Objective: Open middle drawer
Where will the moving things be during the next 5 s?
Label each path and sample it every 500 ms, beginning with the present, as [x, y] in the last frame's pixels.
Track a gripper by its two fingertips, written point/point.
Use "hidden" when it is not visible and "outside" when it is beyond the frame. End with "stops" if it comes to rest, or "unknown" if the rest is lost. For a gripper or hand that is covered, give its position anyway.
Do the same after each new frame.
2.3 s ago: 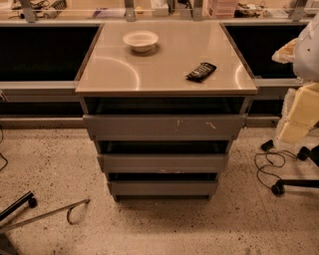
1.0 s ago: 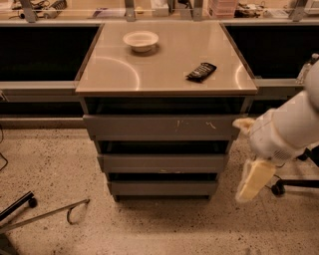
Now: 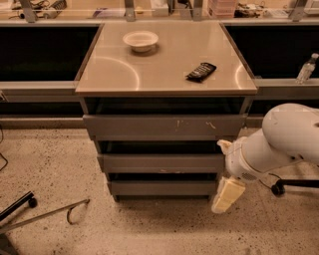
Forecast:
robot gripper: [218, 142]/[214, 212] [213, 142]/[212, 208] [205, 143]/[206, 204] [201, 149]/[202, 206] [199, 152]/[200, 206] [194, 147]/[197, 198] [194, 144]/[197, 193] [194, 146]/[197, 194] [192, 147]/[196, 193] [188, 148]/[192, 193] [183, 149]/[187, 193]

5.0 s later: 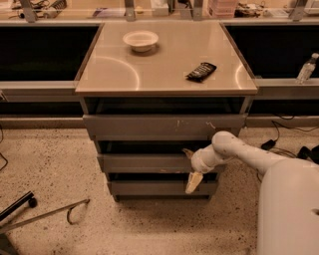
gray drawer: [163, 160] [163, 160] [163, 164] [163, 166] [162, 166] [162, 168] [163, 173] [163, 176] [163, 180] stops
robot gripper: [183, 149]/[187, 193] [183, 150]/[187, 194] [190, 158]/[195, 204] [188, 162]/[194, 208] [187, 163]/[193, 209] [185, 165]/[193, 213] [183, 176]/[193, 222] [186, 186]/[198, 234] [188, 196]/[203, 247] [189, 201]/[206, 253] [189, 196]/[203, 248]

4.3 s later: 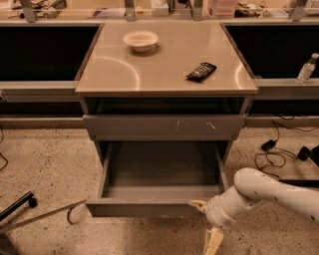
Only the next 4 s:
gray drawer: [163, 182] [163, 182] [163, 182] [163, 182] [163, 183] [163, 188] [163, 192] [163, 196] [163, 200]
robot gripper: [189, 203]/[207, 253] [189, 198]/[204, 250] [189, 193]/[202, 245] [188, 191]/[200, 243] [188, 193]/[200, 245] [187, 204]/[202, 253] [187, 213]/[204, 253] [187, 221]/[206, 253] [189, 230]/[208, 253]

